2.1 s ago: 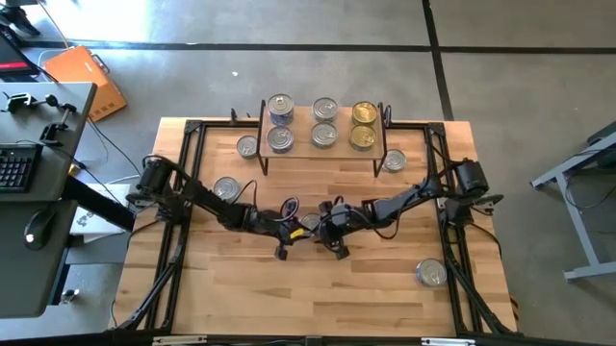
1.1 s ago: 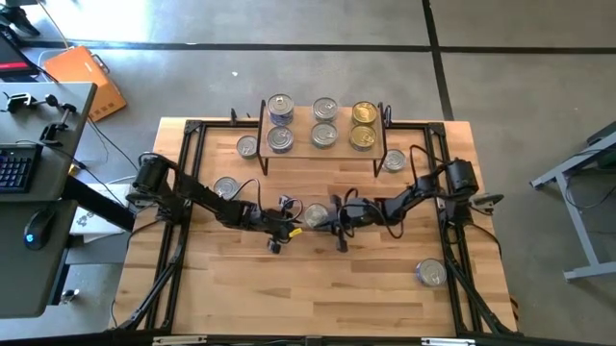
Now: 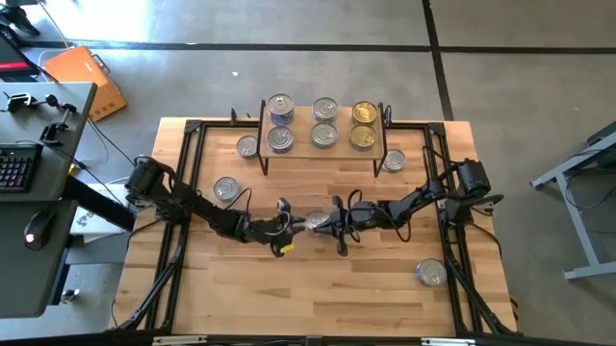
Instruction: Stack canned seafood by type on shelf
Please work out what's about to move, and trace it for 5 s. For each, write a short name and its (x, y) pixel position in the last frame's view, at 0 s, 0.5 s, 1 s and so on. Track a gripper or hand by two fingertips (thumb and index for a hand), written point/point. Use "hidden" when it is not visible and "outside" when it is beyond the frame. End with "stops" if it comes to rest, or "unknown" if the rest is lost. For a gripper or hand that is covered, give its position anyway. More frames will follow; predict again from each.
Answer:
small silver can: (318, 221) (317, 221) (317, 221) (316, 221) (316, 221) (317, 223) (320, 219) (325, 211) (328, 182) (327, 122) (329, 103)
hand on the right: outside outside outside outside outside outside outside outside outside (381, 343)/(393, 335) (368, 324)/(385, 318)
robot's left gripper: (306, 220)/(305, 225) (308, 217)/(305, 228) (308, 216)/(308, 227) (306, 217)/(307, 225) (306, 220)/(306, 227) (307, 221)/(306, 229) (307, 222)/(307, 236) (299, 223)/(300, 237) (299, 223)/(300, 236) (291, 216)/(294, 231) (280, 213)/(285, 229)
robot's right gripper: (314, 231)/(314, 231) (312, 226)/(312, 226) (312, 226)/(312, 226) (311, 227)/(311, 223) (316, 231)/(316, 219) (316, 229)/(316, 224) (320, 235)/(320, 234) (328, 230)/(328, 230) (326, 192)/(326, 192) (326, 125)/(326, 125) (325, 110)/(325, 110)

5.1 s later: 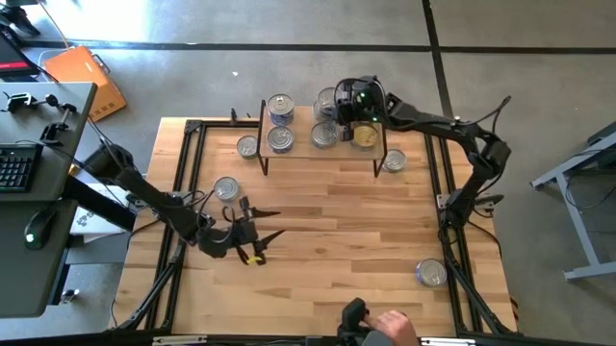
small silver can: (394, 161) (394, 161) (394, 161) (394, 161) (394, 161) (394, 161) (394, 161) (394, 161) (393, 163) (393, 166) (373, 193)
hand on the right: (365, 319)/(383, 313) (361, 329)/(377, 325) (364, 334)/(373, 332) outside outside outside outside outside outside outside outside
robot's right gripper: (326, 111)/(326, 111) (322, 120)/(322, 120) (321, 120)/(322, 115) (320, 157)/(320, 148) (344, 248)/(342, 242) (394, 232)/(395, 230) (400, 181)/(400, 181) (399, 161)/(399, 161) (398, 163)/(398, 163) (399, 176)/(399, 176) (382, 207)/(382, 207)

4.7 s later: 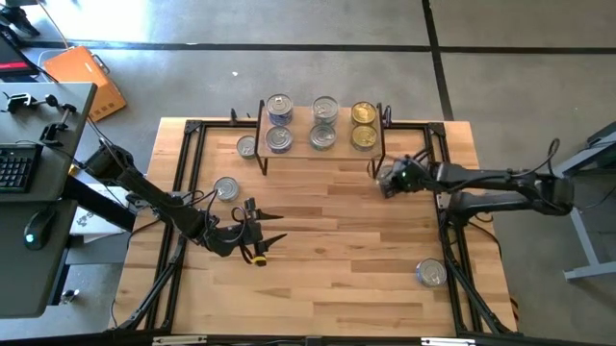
small silver can: (388, 176) (364, 205) (347, 223) (343, 225) (343, 226) (340, 224) (337, 226) (329, 228) (330, 225) (331, 228) (328, 231)
robot's left gripper: (284, 218)/(287, 233) (284, 218)/(287, 233) (284, 218)/(287, 233) (284, 219)/(287, 235) (285, 216)/(288, 231) (288, 208)/(292, 223) (289, 216)/(292, 230) (312, 228)/(311, 239) (320, 223)/(318, 236) (319, 227)/(316, 240) (324, 227)/(322, 239)
robot's right gripper: (391, 186)/(391, 186) (372, 217)/(372, 217) (319, 226)/(319, 226) (341, 236)/(341, 232) (343, 246)/(343, 233) (340, 240)/(339, 233) (334, 238)/(335, 237) (327, 233)/(327, 233) (325, 232)/(325, 232) (327, 235)/(327, 235) (320, 235)/(320, 235)

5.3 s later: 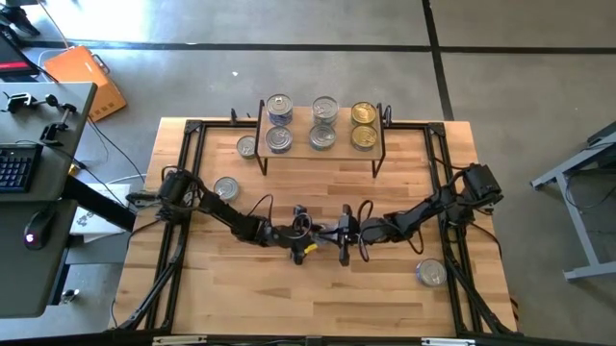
small silver can: (326, 234) (326, 234) (324, 234) (332, 213) (356, 145) (363, 107) stops
robot's left gripper: (321, 228)/(320, 239) (320, 230)/(320, 238) (319, 231)/(319, 239) (305, 220)/(304, 232) (318, 225)/(319, 237) stops
robot's right gripper: (319, 236)/(319, 236) (323, 242)/(323, 230) (319, 245)/(317, 234) (331, 232)/(331, 224) (361, 147)/(363, 139) (360, 105)/(362, 98) (359, 113)/(361, 104) (362, 115)/(365, 102) (365, 119)/(369, 105) (349, 128)/(352, 115) (359, 117)/(363, 104)

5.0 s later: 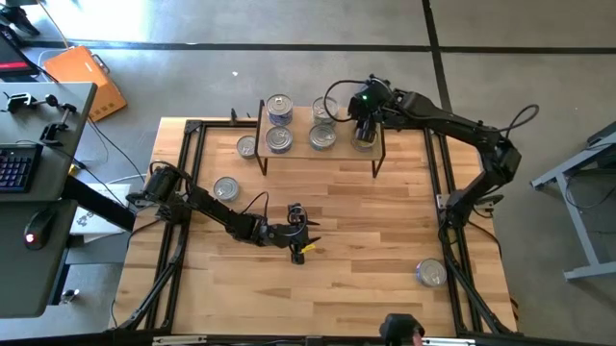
plain-topped silver can: (431, 273) (431, 273) (431, 273) (431, 273) (431, 273) hidden hidden hidden hidden hidden (339, 239)
robot's left gripper: (320, 225)/(320, 237) (320, 226)/(320, 238) (319, 232)/(320, 243) (320, 228)/(321, 240) (323, 223)/(324, 235) (326, 231)/(327, 243) (326, 232)/(327, 244) (325, 233)/(325, 245) (308, 228)/(309, 240) (295, 228)/(296, 240) (327, 238)/(324, 251)
robot's right gripper: (359, 117)/(363, 104) (356, 123)/(361, 110) (345, 207)/(343, 192) (342, 253)/(341, 239) (348, 266)/(345, 251) (395, 281)/(399, 266) (423, 282)/(431, 273) (407, 276)/(408, 276) (348, 249)/(348, 249) (307, 229)/(307, 229) (340, 227)/(340, 227)

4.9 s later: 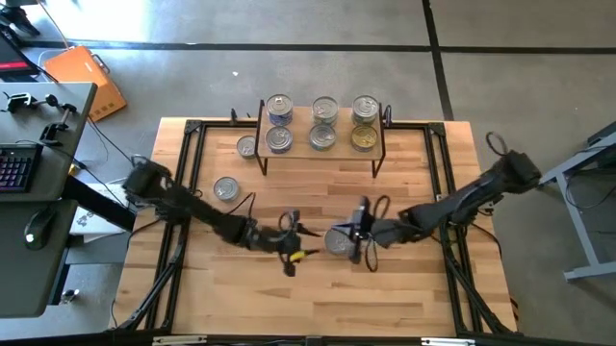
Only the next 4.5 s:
plain-topped silver can: (339, 240) (339, 235) (337, 228) (322, 215) (305, 213) (295, 207) (284, 210) (284, 210) (284, 210) (290, 209)
robot's left gripper: (319, 236)/(319, 248) (341, 249)/(335, 260) (332, 236)/(329, 243) (316, 226)/(315, 226) (303, 223)/(303, 223) (290, 208)/(290, 208) (281, 169)/(281, 169) (290, 221)/(290, 221) stops
robot's right gripper: (330, 227)/(330, 227) (351, 226)/(351, 226) (351, 231)/(351, 231) (351, 231)/(351, 231) (351, 231)/(351, 231) (351, 231)/(351, 231) stops

